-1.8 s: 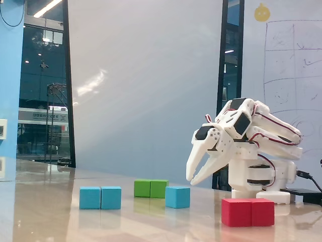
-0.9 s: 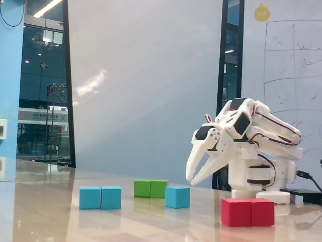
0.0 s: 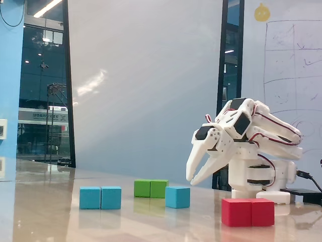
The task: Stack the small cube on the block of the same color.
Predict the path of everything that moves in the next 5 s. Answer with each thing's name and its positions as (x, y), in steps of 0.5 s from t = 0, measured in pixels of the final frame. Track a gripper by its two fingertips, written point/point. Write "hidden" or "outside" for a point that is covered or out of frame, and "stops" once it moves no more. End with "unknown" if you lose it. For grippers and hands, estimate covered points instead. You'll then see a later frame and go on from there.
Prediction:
gripper: (190, 185)/(190, 184) (190, 185)/(190, 184) (189, 165)/(188, 165) (174, 143)/(173, 143) (184, 170)/(183, 170) (186, 176)/(176, 173) (192, 187)/(180, 186) (191, 187)/(176, 186) (194, 190)/(166, 191) (186, 194)/(158, 194) (191, 201)/(164, 204)

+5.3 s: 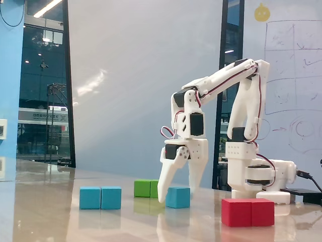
small blue cube: (178, 197) (177, 197) (172, 194) (145, 174) (119, 154) (114, 164) (115, 177) (112, 177) stops
gripper: (191, 202)/(164, 205) (184, 203)/(170, 204) (184, 202)/(169, 203) (164, 169)/(149, 166) (124, 156)/(108, 151) (119, 175)/(102, 172) (121, 183)/(104, 182) (117, 184)/(100, 182) (115, 185)/(98, 182) (123, 185)/(90, 184) (122, 180)/(72, 177)

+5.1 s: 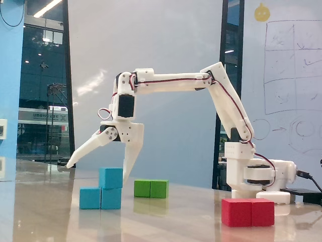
gripper: (121, 179)/(70, 176) (118, 177)/(70, 173) (145, 160)/(97, 155) (198, 161)/(164, 146) (193, 174)/(192, 172) (186, 182)/(186, 182) (189, 182)/(189, 182) stops

